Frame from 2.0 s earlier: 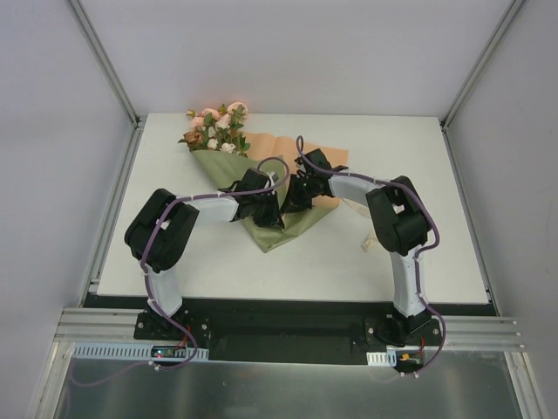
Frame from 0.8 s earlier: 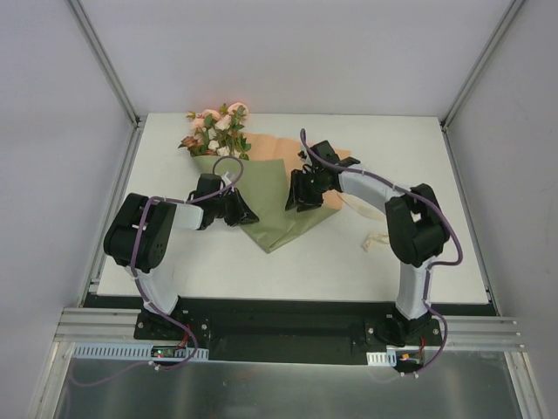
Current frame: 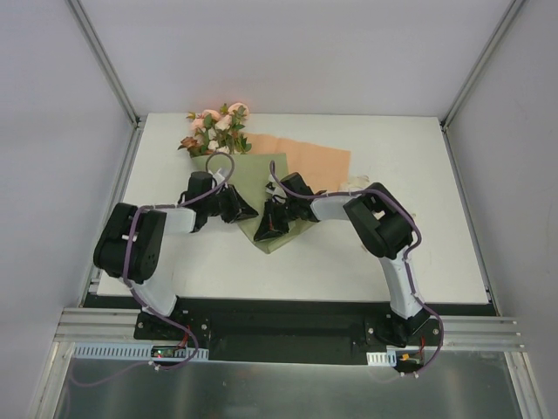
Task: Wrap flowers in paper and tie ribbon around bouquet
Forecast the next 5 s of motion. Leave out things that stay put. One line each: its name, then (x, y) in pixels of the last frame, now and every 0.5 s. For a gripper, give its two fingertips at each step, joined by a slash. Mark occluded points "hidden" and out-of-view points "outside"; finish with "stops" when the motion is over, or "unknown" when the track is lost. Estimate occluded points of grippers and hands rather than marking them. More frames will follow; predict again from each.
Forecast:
robot's left gripper: (255, 212)/(257, 211) (238, 211)/(239, 210) (226, 205)/(226, 205) (214, 193)/(214, 192) (201, 177)/(201, 176) (185, 158)/(186, 157) (247, 199)/(248, 199) (250, 210)/(250, 209) (249, 209)/(249, 208) (249, 209)/(250, 208) (258, 203)/(261, 201)
robot's right gripper: (255, 239)/(255, 239) (256, 238)/(256, 238) (256, 238)/(256, 238) (257, 238)/(257, 238) (257, 239)/(257, 239) (258, 240)/(258, 240) (261, 241)/(261, 241) (270, 260)/(270, 260) (259, 224)/(260, 224) (274, 248)/(274, 248) (296, 224)/(300, 226)

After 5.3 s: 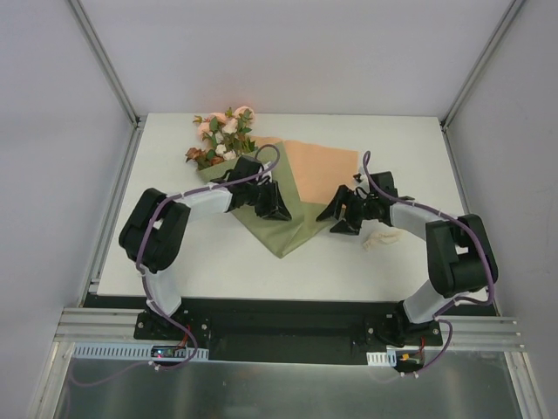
green and orange wrapping paper: (282, 188) (282, 188) (282, 188) (273, 186) (263, 184) (267, 186) (272, 189) stops
robot's left gripper: (288, 217)/(290, 216) (295, 221)/(298, 220) (290, 222)/(291, 222) (288, 222)/(290, 222) (285, 224)/(286, 223) (287, 225)/(289, 224) (295, 225)/(297, 224) (297, 224)/(298, 223) (303, 223)/(304, 222) (303, 223)/(304, 223) (302, 229)/(304, 229)
robot's right gripper: (317, 219)/(330, 230) (324, 217)/(335, 227) (326, 208)/(336, 218) (322, 208)/(322, 208) (285, 210)/(285, 210) (302, 209)/(302, 209) (310, 213)/(310, 213) (327, 211)/(327, 211) (324, 209)/(324, 209) (310, 211)/(310, 211) (318, 208)/(318, 208)

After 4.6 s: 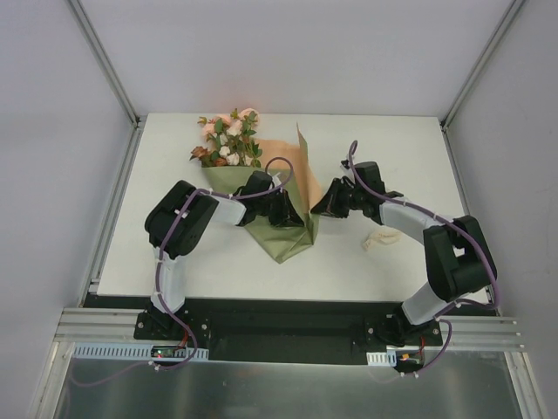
green and orange wrapping paper: (272, 191) (273, 191) (270, 193) (268, 195) (265, 197) (263, 197) (261, 198) (259, 198) stops
robot's left gripper: (302, 224)/(303, 223) (302, 231)/(303, 231) (296, 233)/(298, 232) (276, 233)/(279, 232) (260, 230)/(262, 229) (258, 231)/(261, 229) (246, 209)/(249, 207) (247, 209)/(249, 207) (228, 215)/(234, 208) (214, 223)/(223, 207) (222, 202)/(224, 199)
robot's right gripper: (312, 211)/(312, 211) (316, 209)/(316, 209) (297, 217)/(297, 217) (293, 218)/(293, 218) (282, 222)/(282, 222) (278, 233)/(278, 233) (279, 232)/(279, 232) (273, 236)/(274, 236) (266, 238)/(274, 239) (262, 236)/(274, 237) (261, 235)/(272, 237)

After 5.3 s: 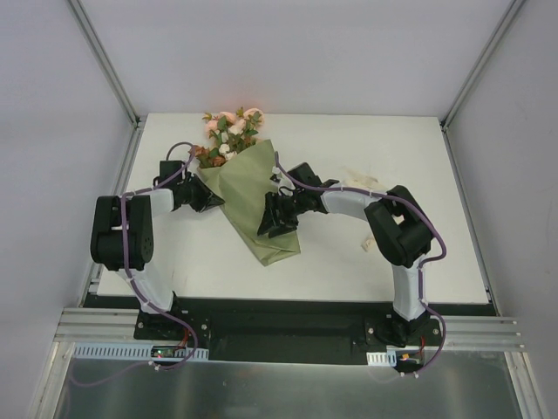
robot's left gripper: (223, 200)/(223, 200) (218, 207)/(223, 201) (215, 191)/(218, 189) (240, 207)/(241, 206) (236, 208)/(237, 208) (224, 196)/(235, 187) (251, 228)/(251, 227) (251, 229)/(252, 229) (260, 216)/(265, 214) (267, 236)/(268, 236) (266, 237)/(266, 237)
robot's right gripper: (258, 234)/(269, 236) (261, 239)/(263, 240) (262, 241)/(263, 241) (261, 240)/(262, 240) (254, 244)/(256, 244) (254, 246)/(256, 247) (257, 245)/(258, 246) (276, 213)/(276, 213) (275, 211)/(275, 211) (275, 209)/(275, 209) (274, 178)/(274, 178)

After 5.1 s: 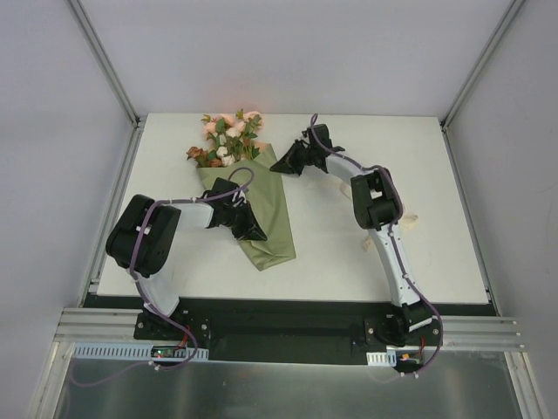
robot's left gripper: (264, 238)/(265, 238) (263, 240)/(264, 240) (262, 242)/(263, 241) (258, 242)/(262, 241) (255, 254)/(256, 253) (255, 257)/(256, 256) (256, 257)/(256, 257) (256, 258)/(256, 257) (255, 258)/(256, 258) (256, 259)/(256, 258) (250, 247)/(262, 242)
robot's right gripper: (272, 169)/(272, 169) (276, 152)/(276, 152) (298, 161)/(302, 166) (267, 244)/(267, 244) (266, 244)/(266, 244) (278, 259)/(278, 259) (284, 240)/(284, 240) (281, 220)/(281, 220) (280, 196)/(280, 196) (271, 158)/(271, 158) (286, 139)/(288, 141)

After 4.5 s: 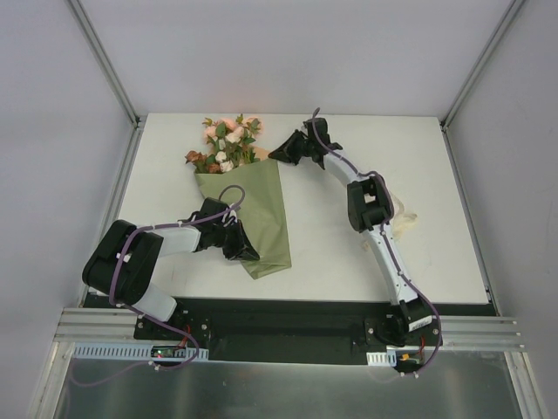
bunch of pink and white flowers: (227, 149) (227, 150) (228, 150) (228, 150) (230, 143) (231, 135) stops
green and orange wrapping paper: (249, 210) (249, 211) (249, 211) (249, 211) (263, 198) (285, 167) (290, 153) stops
cream ribbon: (378, 208) (378, 208) (378, 208) (378, 208) (378, 208) (382, 206) (383, 200) (386, 192) (349, 176) (317, 191) (292, 217)
robot's left gripper: (256, 259)/(256, 258) (249, 243)/(262, 238) (221, 243)/(242, 229) (224, 250)/(243, 234) (248, 235)/(252, 230) (302, 192)/(304, 191) (309, 178)/(313, 172) (302, 196)/(315, 185) (249, 195)/(265, 189) (190, 219)/(213, 208) (274, 204)/(296, 207)
robot's right gripper: (271, 156)/(271, 156) (289, 137)/(291, 138) (340, 184)/(365, 191) (359, 190)/(384, 186) (356, 196)/(373, 192) (390, 191)/(393, 192) (389, 206)/(414, 219) (405, 204)/(405, 204) (363, 142)/(363, 142) (242, 221)/(263, 220) (344, 197)/(361, 210)

